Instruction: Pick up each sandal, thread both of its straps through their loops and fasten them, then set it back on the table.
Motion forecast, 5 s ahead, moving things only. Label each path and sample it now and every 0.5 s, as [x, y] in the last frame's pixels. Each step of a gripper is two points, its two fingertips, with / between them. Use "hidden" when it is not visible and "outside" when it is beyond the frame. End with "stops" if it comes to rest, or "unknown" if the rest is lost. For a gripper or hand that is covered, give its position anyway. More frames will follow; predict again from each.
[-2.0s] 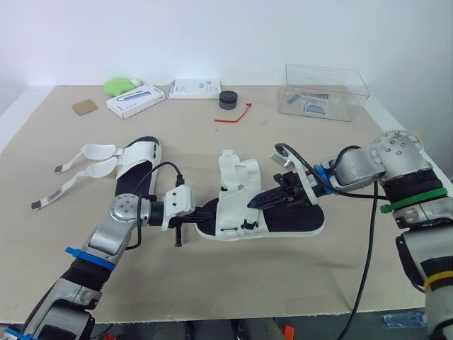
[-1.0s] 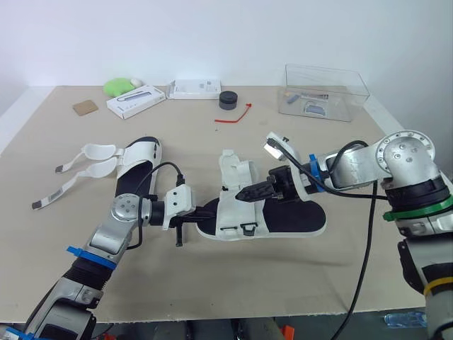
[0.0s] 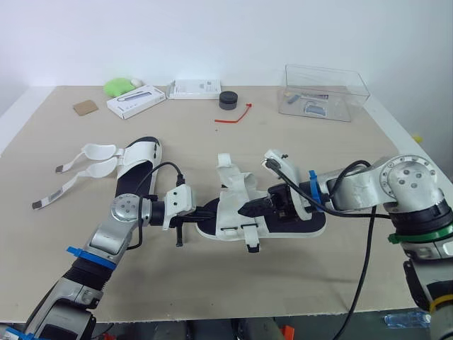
black and white sandal: [258, 212] [260, 212] [258, 212] [257, 207] [256, 205] stops
right gripper: [238, 212]/[240, 210] [251, 223]/[264, 205] [253, 256]/[265, 235] [248, 246]/[255, 236] [249, 253]/[251, 250] [258, 280]/[260, 277] [268, 284]/[269, 270] [275, 265]/[275, 225] [268, 258]/[253, 231] [254, 244]/[251, 237] [257, 247]/[251, 238]

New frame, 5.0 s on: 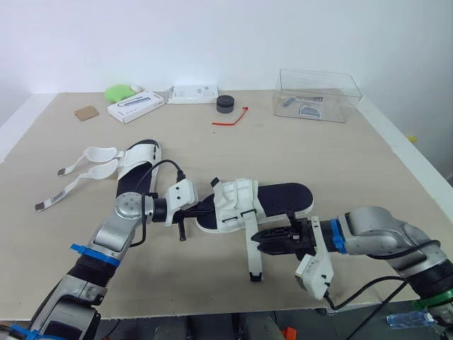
right gripper: [257, 247]/[251, 238] [260, 250]/[252, 239] [256, 246]/[246, 237] [249, 244]/[246, 239] [242, 195]/[243, 193] [244, 193]/[244, 191] [246, 182]/[252, 176] [248, 170]/[257, 161] [238, 178]/[242, 173] [217, 191]/[229, 176] [215, 200]/[222, 193]

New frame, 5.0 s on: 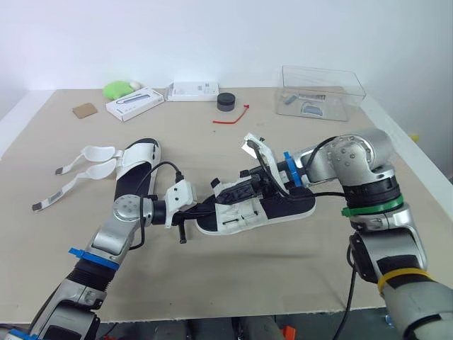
black and white sandal: [255, 205] [256, 206] [257, 206] [259, 206] [261, 210] stops
right gripper: [215, 200]/[222, 193] [199, 209]/[207, 202] [210, 188]/[213, 185] [213, 164]/[214, 161] [219, 185]/[218, 181] [223, 201]/[221, 198] [251, 220]/[248, 199] [246, 249]/[250, 232] [235, 259]/[245, 242] [228, 259]/[235, 250] [229, 242]/[231, 239]

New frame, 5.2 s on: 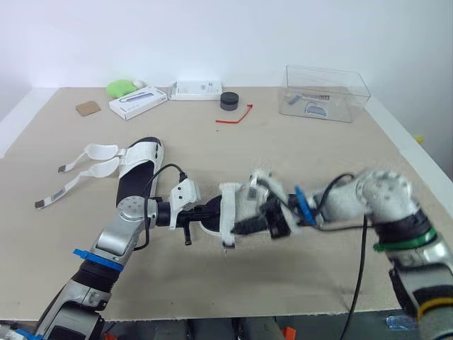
right gripper: [231, 232]/[233, 229] [234, 204]/[236, 201] [236, 209]/[237, 207] [233, 212]/[234, 209] [229, 213]/[231, 210] [227, 212]/[229, 209] [229, 208]/[231, 205] [229, 207]/[234, 201] [227, 210]/[236, 198] [226, 214]/[236, 202] [228, 219]/[233, 212]

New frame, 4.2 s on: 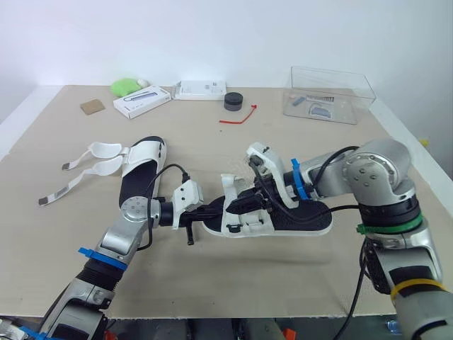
black and white sandal: [266, 212] [266, 212] [266, 212] [266, 212] [266, 212] [267, 212] [265, 210] [262, 207] [259, 204] stops
right gripper: [226, 210]/[237, 196] [227, 216]/[235, 206] [228, 221]/[232, 216] [228, 207]/[230, 204] [228, 208]/[230, 205] [230, 222]/[237, 210] [232, 231]/[243, 213] [234, 238]/[246, 220] [235, 245]/[249, 226] [233, 244]/[241, 234] [239, 251]/[243, 244]

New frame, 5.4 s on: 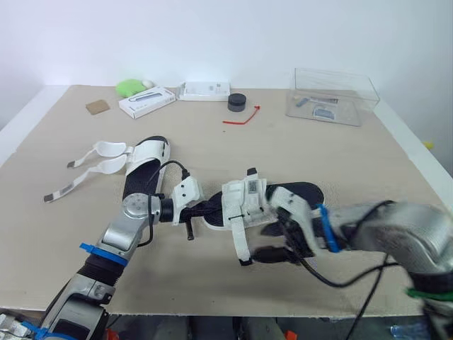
right gripper: [251, 256]/[260, 232] [246, 246]/[245, 225] [242, 236]/[230, 217] [235, 235]/[225, 225] [227, 222]/[226, 218] [224, 203]/[225, 200] [221, 195]/[223, 192] [220, 185]/[222, 183] [219, 176]/[220, 173] [215, 181]/[217, 177] [211, 188]/[213, 183]

